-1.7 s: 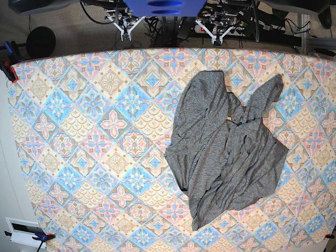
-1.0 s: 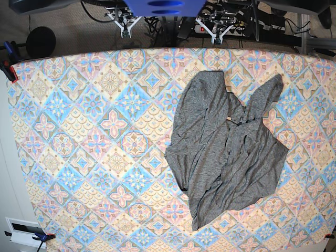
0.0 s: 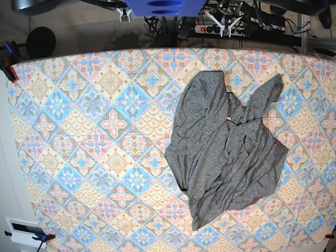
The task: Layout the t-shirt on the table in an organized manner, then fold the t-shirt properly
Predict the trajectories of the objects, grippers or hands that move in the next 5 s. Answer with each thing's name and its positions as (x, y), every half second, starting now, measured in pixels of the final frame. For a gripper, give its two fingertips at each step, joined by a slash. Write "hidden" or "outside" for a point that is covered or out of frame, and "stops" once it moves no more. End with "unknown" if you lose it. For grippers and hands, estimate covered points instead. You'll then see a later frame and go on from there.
gray long-sleeve shirt: (225, 149) (225, 149) (225, 149) (225, 149) (225, 149) (225, 149) (225, 149) (225, 149) (223, 149) (220, 149) (183, 145)
robot's left gripper: (217, 20)/(216, 20) (223, 16)/(223, 16) (219, 30)/(219, 30) (229, 51)/(228, 51) (246, 68)/(246, 68) (260, 85)/(256, 85) (265, 79)/(253, 79) stops
robot's right gripper: (134, 3)/(133, 3) outside (107, 9)/(107, 9) (118, 58)/(118, 58) (172, 66)/(172, 66) (190, 111)/(184, 114) (176, 130)/(168, 130) (178, 122)/(169, 121) (178, 124)/(178, 124) (147, 127)/(147, 127) (100, 132)/(100, 132)

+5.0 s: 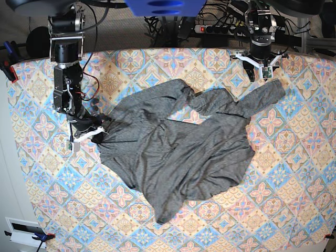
robot's left gripper: (264, 77)/(252, 78) (264, 79)/(253, 81) (282, 85)/(272, 88) (277, 85)/(268, 89) (285, 93)/(284, 93) (320, 99)/(320, 99) outside outside (288, 230)/(287, 230) (296, 178)/(287, 181) (262, 118)/(255, 119)
robot's right gripper: (100, 132)/(100, 132) (94, 132)/(92, 131) (94, 132)/(92, 131) (94, 132)/(92, 131) (93, 132)/(92, 131) (93, 131)/(92, 131) (93, 132)/(92, 131) (93, 130)/(92, 130) stops

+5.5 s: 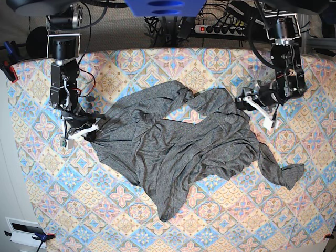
gray long-sleeve shirt: (180, 142) (180, 142) (181, 142) (185, 144) stops
robot's left gripper: (245, 100)/(235, 101) (224, 109)/(223, 109) (249, 92)/(249, 92) (291, 80)/(290, 80) (292, 73)/(288, 73) (292, 73)/(289, 74) (292, 73)/(289, 74) (289, 72)/(286, 72) stops
robot's right gripper: (94, 129)/(94, 129) (94, 128)/(94, 128) (94, 128)/(93, 128) (94, 128)/(94, 128) (94, 128)/(94, 128) (95, 121)/(91, 119) (94, 107)/(89, 106) (108, 109)/(100, 107) (136, 110)/(127, 109) (140, 111)/(134, 111) (129, 114)/(128, 114)

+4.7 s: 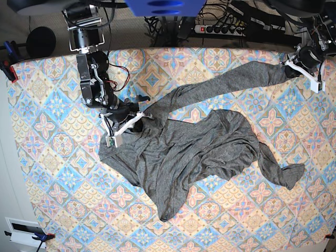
gray long-sleeve shirt: (187, 143) (183, 142) (179, 140) (174, 134) (171, 131) stops
robot's left gripper: (289, 72)/(286, 73) (290, 73)/(287, 73) (290, 72)/(287, 73) (290, 75)/(287, 76) (285, 90)/(280, 91) (256, 122)/(246, 123) (226, 126)/(213, 125) (226, 128)/(214, 125) (224, 120)/(208, 115) (222, 117)/(211, 114) (222, 117)/(211, 114)
robot's right gripper: (140, 123)/(139, 123) (115, 111)/(115, 111) (108, 98)/(107, 98) (99, 82)/(98, 82) (108, 82)/(101, 84) (81, 97)/(75, 96) (91, 102)/(85, 101) (93, 112)/(87, 110) (102, 122)/(96, 120) (108, 114)/(102, 112) (106, 128)/(100, 125)

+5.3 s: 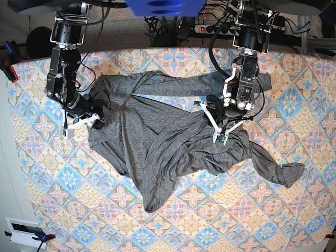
gray long-sleeve shirt: (171, 131) (171, 131) (171, 131) (171, 131) (171, 131) (171, 131) (174, 131) (183, 129) (184, 126) (179, 125) (165, 125)
robot's left gripper: (223, 117)/(212, 114) (224, 117)/(213, 114) (224, 117)/(213, 114) (224, 117)/(213, 114) (224, 117)/(213, 114) (227, 122)/(226, 122) (258, 121)/(257, 121) (310, 124)/(309, 124) (309, 106)/(302, 110) (304, 116)/(295, 120) (292, 131)/(282, 134)
robot's right gripper: (103, 123)/(94, 119) (97, 126)/(89, 122) (86, 125)/(78, 120) (91, 124)/(82, 121) (101, 123)/(96, 122) (98, 121)/(97, 121) (95, 121)/(95, 121) (93, 123)/(93, 123) (93, 123)/(93, 123) (86, 123)/(85, 123) (73, 125)/(64, 122)

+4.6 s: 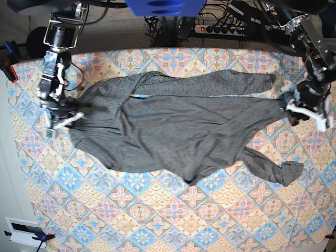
gray long-sleeve shirt: (174, 125) (163, 125) (163, 125) (163, 125) (163, 125) (163, 125) (163, 125) (163, 125) (163, 125) (165, 125) (167, 125)
robot's left gripper: (300, 118)/(290, 122) (290, 129)/(280, 133) (269, 140)/(258, 142) (198, 179)/(186, 178) (194, 171)/(183, 169) (194, 176)/(184, 175) (197, 178)/(177, 175) (194, 185)/(174, 181) (188, 177)/(169, 169) (194, 171)/(193, 171) (208, 165)/(208, 165)
robot's right gripper: (76, 122)/(75, 122) (71, 125)/(62, 122) (58, 134)/(46, 128) (88, 124)/(76, 120) (90, 123)/(77, 119) (93, 125)/(81, 120) (93, 124)/(81, 119) (93, 122)/(81, 117) (95, 119)/(82, 114) (94, 119)/(82, 115) (120, 125)/(106, 124)

